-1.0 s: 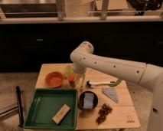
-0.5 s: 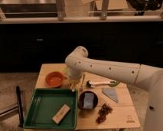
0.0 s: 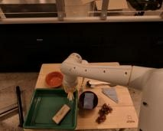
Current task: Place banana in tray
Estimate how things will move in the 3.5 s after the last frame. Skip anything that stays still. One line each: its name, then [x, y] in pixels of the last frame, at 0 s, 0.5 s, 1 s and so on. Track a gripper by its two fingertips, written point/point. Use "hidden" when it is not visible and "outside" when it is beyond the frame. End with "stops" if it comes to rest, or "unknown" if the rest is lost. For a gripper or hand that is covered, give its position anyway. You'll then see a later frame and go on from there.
yellow banana: [71, 93] [65, 102] [60, 105] [56, 107] [54, 106] [52, 106] stops
robot's right gripper: [69, 92]/[67, 92] [63, 100]/[62, 100] [58, 105]/[57, 105] [53, 107]/[52, 108] [52, 106]/[49, 108] [56, 100]/[43, 107] [55, 99]/[39, 108] [54, 98]/[38, 106]

